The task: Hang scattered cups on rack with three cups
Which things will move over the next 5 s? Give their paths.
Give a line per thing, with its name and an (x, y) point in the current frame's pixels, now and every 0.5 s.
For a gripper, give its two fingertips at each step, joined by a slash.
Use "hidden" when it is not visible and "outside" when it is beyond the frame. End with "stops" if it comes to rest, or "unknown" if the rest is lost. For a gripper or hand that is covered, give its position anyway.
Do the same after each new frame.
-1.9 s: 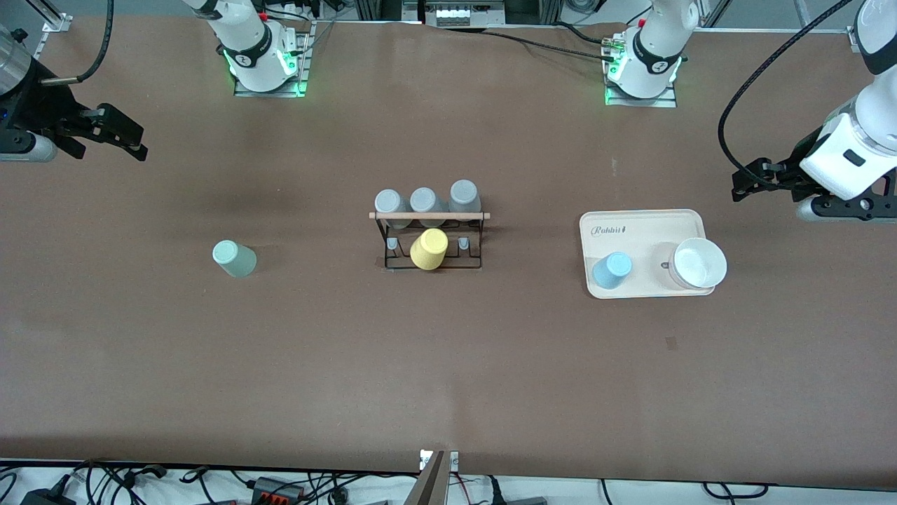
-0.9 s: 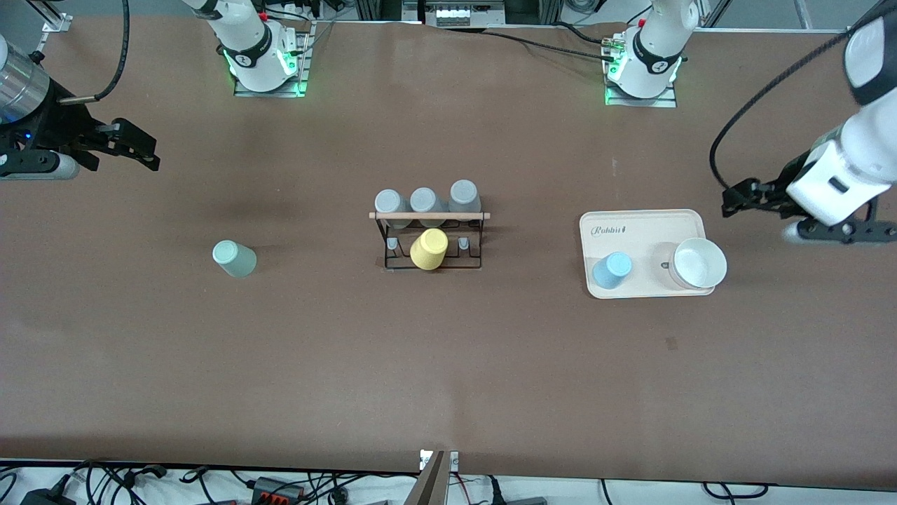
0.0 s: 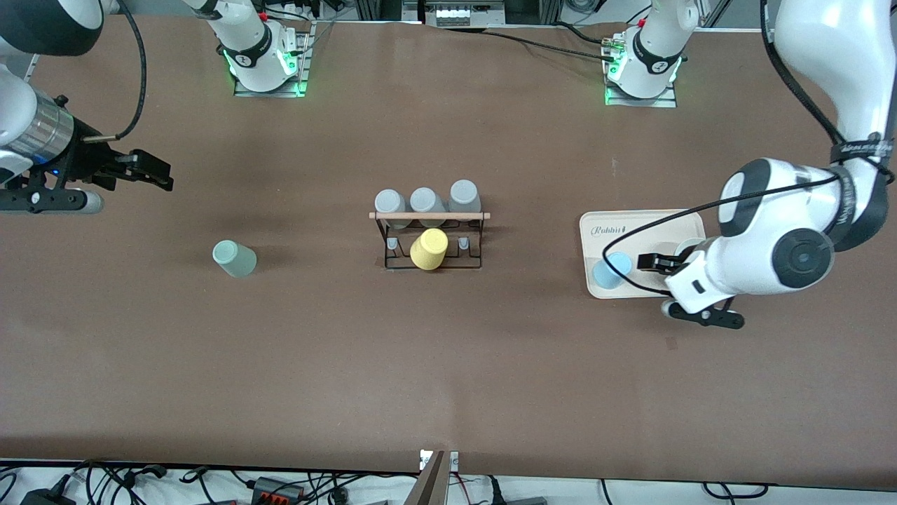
light blue cup: (611, 271) (611, 271) (611, 271) (611, 271) (616, 251) (622, 227) (602, 215) (541, 220) (493, 236) (481, 241) (475, 243)
robot's left gripper: (641, 266)/(685, 274) (608, 265)/(647, 272) (604, 263)/(642, 269) (604, 263)/(636, 268) (606, 264)/(631, 268) (624, 232)/(653, 238) (617, 198)/(645, 205) (539, 207)/(567, 213) (491, 221)/(518, 229) (481, 228)/(507, 236) (476, 231)/(503, 240)
robot's right gripper: (116, 185)/(169, 186) (116, 188)/(168, 189) (107, 183)/(162, 185) (102, 181)/(157, 182) (100, 185)/(155, 186) (99, 186)/(154, 187) (101, 187)/(156, 188) (120, 204)/(171, 206) (167, 244)/(211, 246) (201, 253)/(240, 254) (208, 254)/(245, 254)

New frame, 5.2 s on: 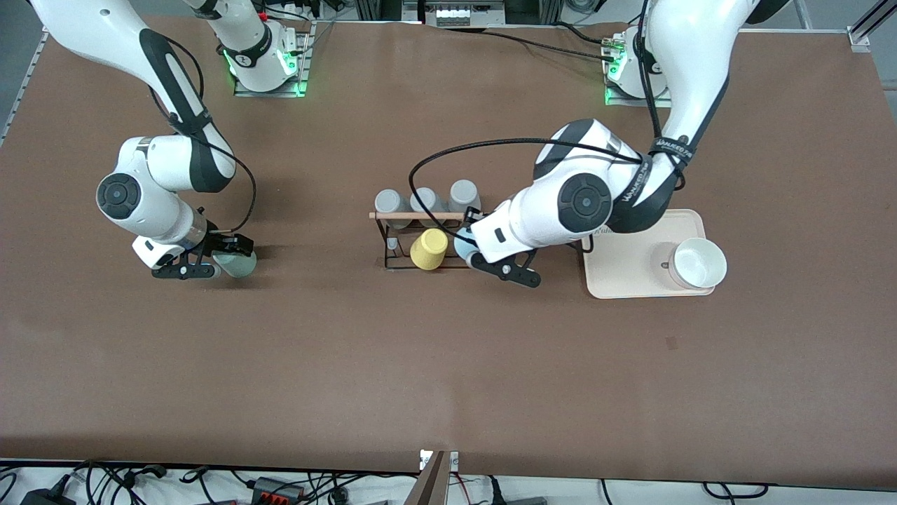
mint green cup: (234, 258) (233, 258) (218, 262) (245, 262) (287, 258) (324, 255) (358, 253) (391, 251) stops
robot's left gripper: (469, 229)/(495, 238) (468, 234)/(494, 244) (463, 231)/(488, 241) (459, 236)/(485, 246) (486, 229)/(527, 243) (578, 216)/(625, 224) (657, 225)/(710, 227) (676, 209)/(732, 213) (687, 212)/(740, 213) (693, 204)/(747, 203) (695, 203)/(749, 201)
robot's right gripper: (210, 253)/(246, 253) (215, 255)/(240, 255) (198, 259)/(225, 259) (223, 256)/(253, 257) (259, 252)/(289, 255) (333, 234)/(363, 238) (370, 232)/(399, 236) (381, 238)/(409, 242) (380, 243)/(408, 247) (371, 243)/(411, 249) (333, 257)/(377, 266)

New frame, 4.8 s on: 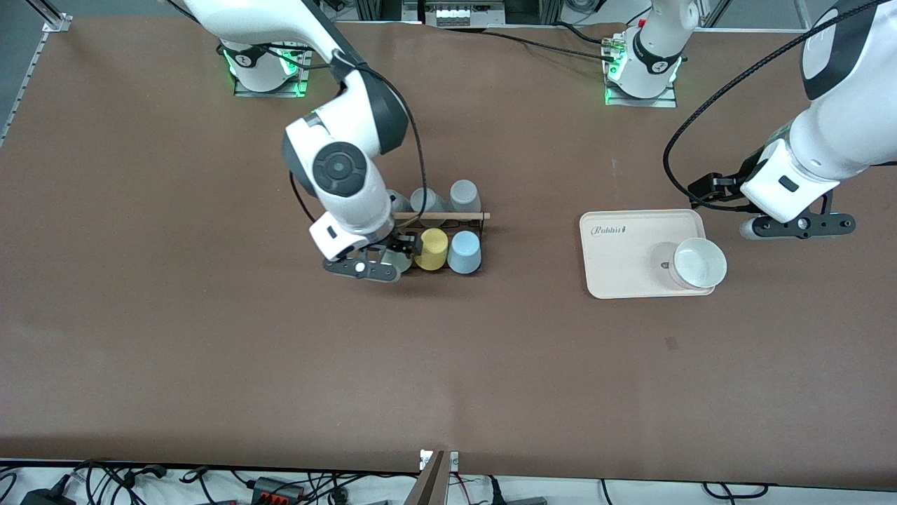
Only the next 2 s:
robot's right gripper: (364, 248)/(406, 254) (249, 260)/(295, 273) (139, 236)/(189, 247) (74, 195)/(127, 204) (81, 167)/(134, 175)

